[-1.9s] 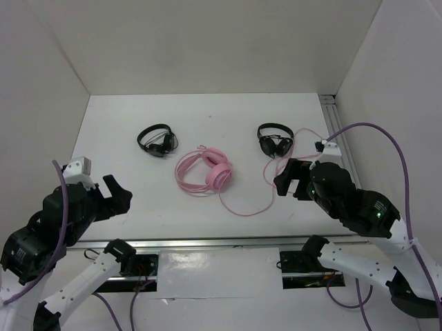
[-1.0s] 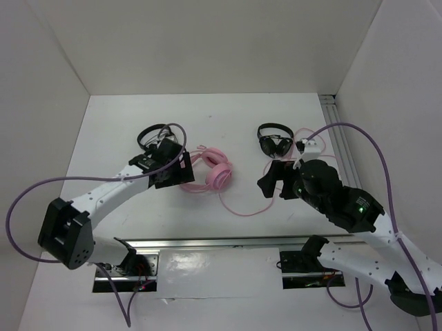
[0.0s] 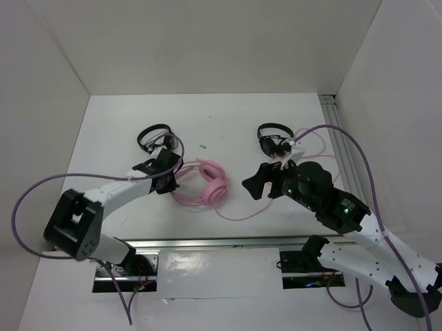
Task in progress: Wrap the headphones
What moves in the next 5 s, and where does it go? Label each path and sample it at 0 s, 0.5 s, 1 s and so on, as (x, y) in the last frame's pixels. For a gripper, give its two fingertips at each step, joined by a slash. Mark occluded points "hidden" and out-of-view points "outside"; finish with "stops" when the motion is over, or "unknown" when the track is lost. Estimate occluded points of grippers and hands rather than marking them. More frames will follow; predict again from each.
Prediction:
pink headphones with cable: (200, 183) (178, 162) (157, 140) (145, 126) (143, 126) (168, 149) (200, 177) (205, 191) (199, 190) (174, 146) (179, 99)
robot's left gripper: (171, 188)/(171, 188) (110, 134)/(110, 134) (104, 129)/(104, 129) (102, 129)/(102, 129) (96, 128)/(96, 128) (125, 142)/(125, 142) (180, 155)/(180, 155) (182, 166)/(182, 166) (178, 156)/(178, 156) (137, 125)/(137, 125) (135, 97)/(135, 97)
robot's right gripper: (243, 181)/(264, 176) (215, 197)/(227, 181) (197, 186)/(211, 170) (197, 173)/(206, 163) (203, 168)/(203, 168) (219, 155)/(219, 155) (228, 157)/(228, 157) (234, 158)/(235, 158) (210, 162)/(219, 152) (202, 165)/(209, 156) (191, 180)/(191, 180)

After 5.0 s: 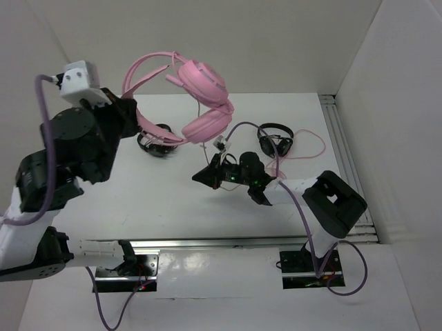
pink headphones with cable: (178, 99) (191, 90) (195, 99) (199, 110) (219, 110) (231, 63) (219, 79) (207, 114) (198, 127) (198, 162) (196, 196)
robot's left gripper: (134, 99)/(134, 99) (159, 80)/(159, 80) (177, 88)/(177, 88) (159, 91)/(159, 91) (195, 93)/(195, 93) (171, 33)/(171, 33) (193, 92)/(193, 92) (179, 103)/(179, 103) (170, 111)/(170, 111) (182, 148)/(182, 148) (187, 172)/(187, 172)
robot's right gripper: (192, 177)/(192, 177) (187, 198)/(187, 198) (203, 195)/(203, 195) (207, 194)/(207, 194) (213, 203)/(213, 203) (210, 210)/(210, 210) (212, 209)/(212, 209) (216, 197)/(216, 197) (220, 173)/(220, 173) (234, 95)/(234, 95) (267, 81)/(267, 81)

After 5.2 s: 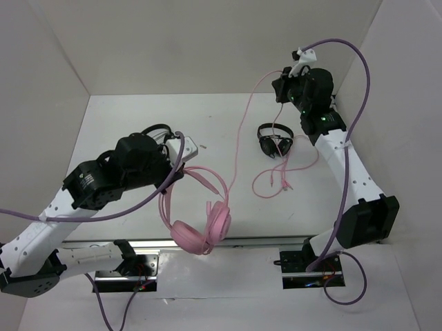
pink headphones with cable: (195, 210) (199, 188) (206, 131) (199, 89) (170, 80) (160, 75) (166, 102) (186, 147) (196, 166) (197, 165) (182, 102)
robot's left gripper: (184, 174)/(184, 174) (179, 153)/(179, 153) (188, 113)/(188, 113) (165, 87)/(165, 87) (141, 96)/(141, 96) (135, 94)/(135, 94) (129, 115)/(129, 115) (158, 138)/(158, 138) (175, 157)/(175, 157) (173, 143)/(173, 143) (147, 93)/(147, 93)
robot's right gripper: (273, 82)/(273, 82) (253, 104)/(253, 104) (214, 149)/(214, 149) (197, 173)/(197, 173) (188, 186)/(188, 186) (182, 190)/(182, 190) (171, 201)/(171, 201) (193, 150)/(193, 150) (221, 126)/(222, 126) (217, 120)/(218, 119) (189, 175)/(191, 173)

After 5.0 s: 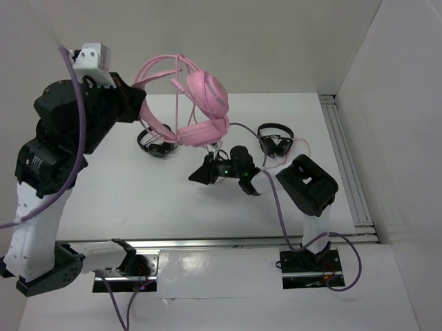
pink headphones with cable: (182, 101) (179, 93) (188, 166) (201, 170) (210, 174) (210, 173) (207, 175) (205, 157) (201, 138) (172, 87) (168, 93)
robot's left gripper: (146, 90)/(146, 90) (145, 93)/(145, 93) (163, 155)/(163, 155) (173, 156)/(173, 156) (183, 157)/(183, 157) (186, 157)/(186, 157) (185, 154)/(185, 154) (181, 138)/(181, 138) (165, 111)/(165, 111) (131, 79)/(131, 79) (130, 103)/(130, 103)
robot's right gripper: (188, 179)/(190, 177) (185, 221)/(185, 221) (202, 156)/(202, 156) (229, 121)/(229, 121) (220, 108)/(220, 108) (228, 116)/(228, 116) (236, 117)/(236, 117) (229, 105)/(229, 105) (185, 135)/(187, 132) (185, 178)/(185, 178) (184, 209)/(184, 209)

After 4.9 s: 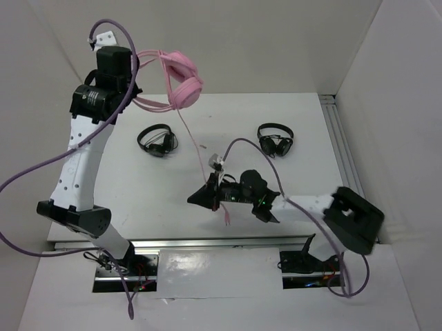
pink headphones with cable: (166, 81) (179, 147) (203, 172) (204, 173) (194, 136) (185, 112) (186, 111) (185, 112) (190, 100) (185, 120) (181, 155)
robot's left gripper: (128, 86)/(128, 86) (148, 142)/(148, 142) (176, 157)/(176, 157) (184, 152)/(184, 152) (176, 122)/(176, 122) (144, 98)/(144, 98) (148, 101)/(148, 101) (146, 103)/(146, 103) (150, 94)/(150, 94) (146, 110)/(146, 110) (151, 155)/(151, 155)
robot's right gripper: (188, 199)/(188, 199) (192, 164)/(192, 164) (221, 109)/(221, 109) (225, 120)/(225, 120) (201, 149)/(204, 146) (193, 167)/(194, 166) (184, 168)/(191, 157) (188, 157)/(188, 157) (174, 185)/(174, 184) (177, 221)/(177, 220) (194, 182)/(194, 182)

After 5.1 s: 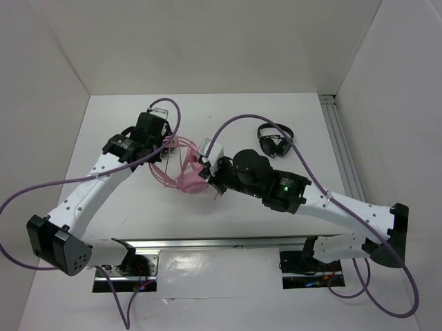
pink headphones with cable: (180, 165) (202, 175) (194, 192) (192, 185) (196, 186) (199, 182) (199, 185) (199, 190) (192, 194) (187, 190) (187, 188)
robot's left gripper: (153, 154)/(153, 154) (174, 161)/(174, 161) (171, 168)/(171, 168) (168, 162)/(168, 162) (175, 163)/(175, 163) (177, 160)/(177, 160) (180, 165)/(180, 165) (175, 172)/(175, 172) (164, 190)/(164, 190) (158, 191)/(158, 191) (151, 197)/(151, 197)
robot's right gripper: (199, 173)/(199, 173) (223, 144)/(223, 143) (220, 149)/(227, 141) (224, 152)/(236, 141) (232, 139)/(232, 139) (219, 166)/(219, 166) (216, 164)/(216, 164) (204, 178)/(204, 178) (204, 196)/(204, 196) (199, 199)/(199, 199) (210, 204)/(211, 204)

